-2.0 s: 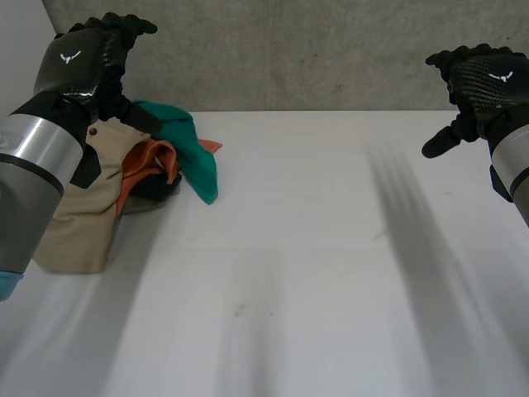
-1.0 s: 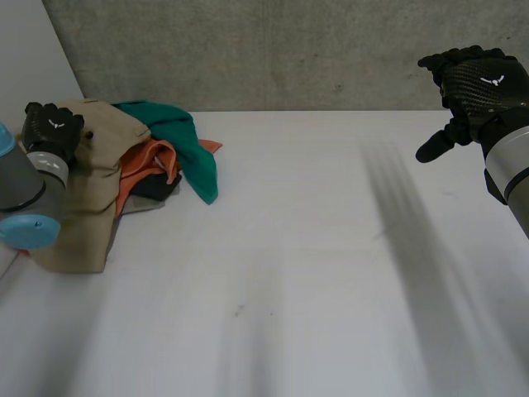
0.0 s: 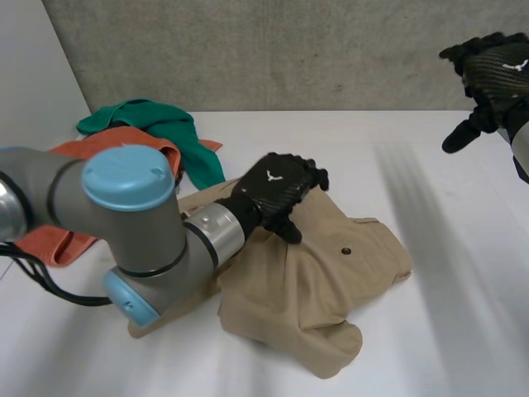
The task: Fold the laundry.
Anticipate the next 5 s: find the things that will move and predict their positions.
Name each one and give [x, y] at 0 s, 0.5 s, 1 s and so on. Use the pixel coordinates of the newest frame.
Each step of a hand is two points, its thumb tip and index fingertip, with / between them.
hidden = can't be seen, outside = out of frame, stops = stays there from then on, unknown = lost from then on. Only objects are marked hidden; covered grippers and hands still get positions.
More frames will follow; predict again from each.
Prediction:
khaki shorts: [277, 265] [273, 261] [281, 233] [325, 177] [269, 256] [268, 256] [268, 256] [268, 251] [268, 246] [312, 218] [341, 166]
left robot hand: [297, 239]/[325, 186] [247, 245]/[266, 186] [261, 263]/[269, 232] outside [204, 154]/[206, 81] [193, 235]/[203, 173] [182, 316]/[201, 266] [170, 333]/[196, 276] [159, 351]/[191, 286] [155, 213]/[173, 168] [152, 103]/[158, 73]
right robot hand: [446, 147]/[441, 55] [417, 245]/[382, 186] [393, 246]/[372, 215] outside [366, 157]/[350, 84] [363, 254]/[339, 193] [361, 352]/[329, 303] [363, 313]/[336, 271] [365, 275]/[342, 240] [421, 175]/[399, 143] [465, 95]/[445, 66]

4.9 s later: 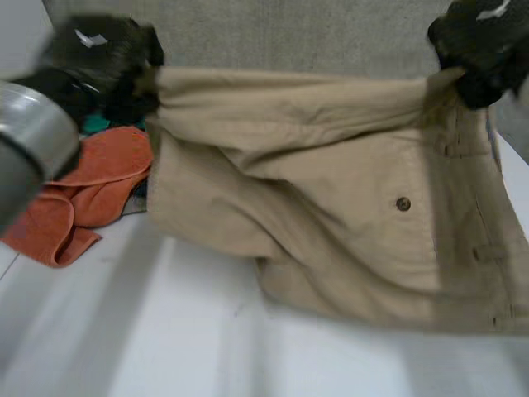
khaki shorts: [347, 194] [318, 54] [296, 169] [305, 205] [315, 242] [319, 252] [321, 246] [324, 245] [327, 245] [324, 245] [327, 237]
left robot hand: [152, 103]/[158, 73] outside [207, 208]/[220, 180] [222, 265]/[247, 216] [238, 321]/[274, 252] [238, 330]/[272, 261] [227, 306]/[250, 251] [220, 285]/[241, 238] [213, 270]/[234, 227] [209, 279]/[232, 227] [219, 293]/[240, 251]
right robot hand: [465, 95]/[445, 66] outside [379, 189]/[364, 160] [394, 220]/[376, 189] [409, 251]/[389, 217] [415, 265]/[393, 231] [415, 270]/[393, 235] [432, 263]/[409, 216] [443, 264]/[419, 211] [423, 294]/[400, 260] [428, 286]/[406, 251]

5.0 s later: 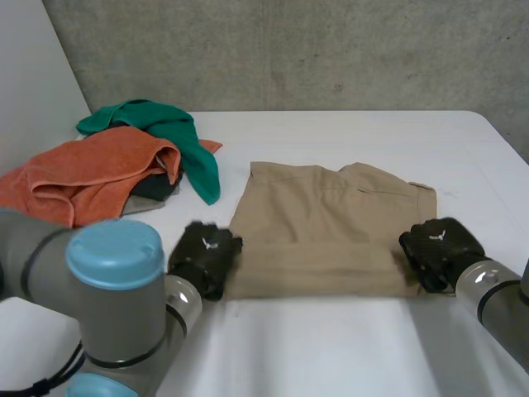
khaki shorts: [327, 237] [248, 217] [247, 228] [250, 232] [271, 207] [291, 182] [308, 175] [316, 288] [318, 207] [321, 215] [392, 233]
left robot hand: [219, 293]/[240, 251] [194, 105]/[207, 76] [195, 135]/[205, 109] [196, 161]/[205, 136] [200, 169]/[210, 144] [204, 177]/[215, 151] [207, 228]/[223, 201] [217, 387]/[241, 356] [242, 149]/[252, 124] [232, 165]/[256, 93] [222, 158]/[239, 77]
right robot hand: [428, 286]/[406, 251] [526, 95]/[500, 65] [433, 187]/[414, 158] [362, 256]/[348, 228] [375, 229]/[361, 200] [388, 201]/[374, 173] [397, 212]/[379, 183] [463, 361]/[418, 321] [410, 195]/[395, 164] [408, 252]/[390, 190] [516, 235]/[502, 204]

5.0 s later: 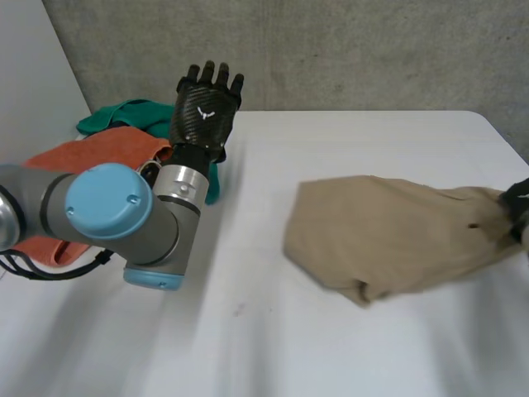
khaki shorts: [392, 233] [359, 237] [352, 237] [351, 241] [349, 241] [347, 241] [376, 197] [484, 157] [488, 164] [491, 169] [491, 169]
orange towel: [86, 190] [86, 190] [86, 190] [86, 190] [86, 190] [86, 190] [86, 190] [86, 190] [86, 190] [95, 179] [117, 150]
left robot hand: [222, 158]/[239, 77] [236, 159]/[254, 72] [306, 209]/[336, 135] [304, 253]/[332, 188] [304, 261]/[351, 184] [311, 261]/[382, 166] [312, 249]/[383, 152] [331, 237]/[408, 131] [275, 179]/[322, 76] [222, 128]/[246, 39] [174, 87]/[185, 31]
right robot hand: [516, 235]/[502, 204] [371, 240]/[327, 182] [396, 239]/[373, 171] [395, 261]/[370, 198] [389, 280]/[370, 214] [387, 296]/[377, 226] [414, 197]/[411, 168] [521, 169]/[518, 158] outside outside outside

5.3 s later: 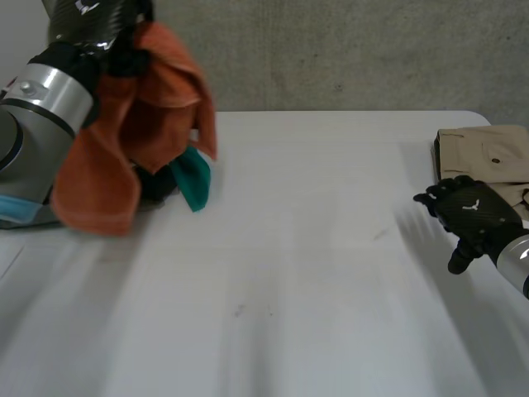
orange towel: [131, 132] [204, 192] [278, 252] [311, 273] [321, 259] [338, 211] [327, 208] [316, 205] [308, 205] [312, 219] [310, 226]
left robot hand: [145, 63]/[149, 26] [159, 173]/[171, 126] [172, 283]/[193, 226] [180, 310]/[202, 259] [177, 265]/[195, 227] [150, 181]/[164, 146] [150, 200]/[165, 165] [149, 220]/[165, 183] [148, 235]/[165, 199] [147, 231]/[161, 202] [150, 229]/[164, 200]
right robot hand: [453, 268]/[416, 198] [452, 294]/[412, 227] [450, 320]/[409, 256] [445, 325]/[408, 273] [452, 290]/[424, 253] [498, 182]/[478, 149] [480, 200]/[460, 169] [461, 218]/[442, 189] [449, 230]/[430, 202] [464, 216]/[440, 188] [462, 213]/[438, 184]

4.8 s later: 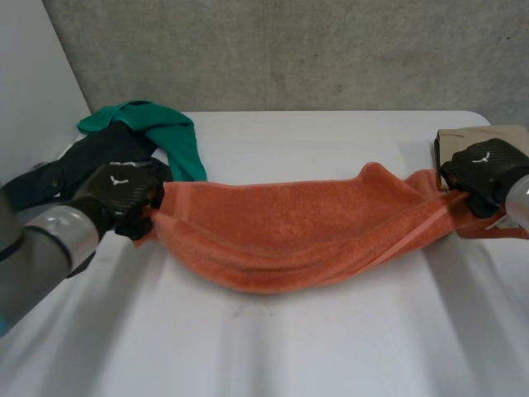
orange towel: [314, 227] [304, 224] [304, 225] [305, 225] [305, 225] [305, 211] [304, 141] [302, 71] [307, 82] [315, 148] [322, 200]
left robot hand: [145, 228]/[158, 203] [158, 229]/[173, 195] [161, 262]/[186, 223] [169, 252]/[194, 216] [177, 242]/[201, 209] [180, 220]/[203, 190] [162, 156]/[178, 126] [144, 92]/[154, 63] [142, 98]/[149, 70] [150, 151]/[157, 125] [157, 193]/[164, 169]
right robot hand: [473, 208]/[446, 179] [446, 222]/[426, 191] [443, 231]/[420, 199] [439, 236]/[417, 205] [436, 241]/[414, 211] [437, 233]/[416, 202] [456, 169]/[438, 133] [475, 106]/[461, 65] [486, 120]/[472, 77] [491, 187]/[476, 142] [495, 241]/[479, 194]

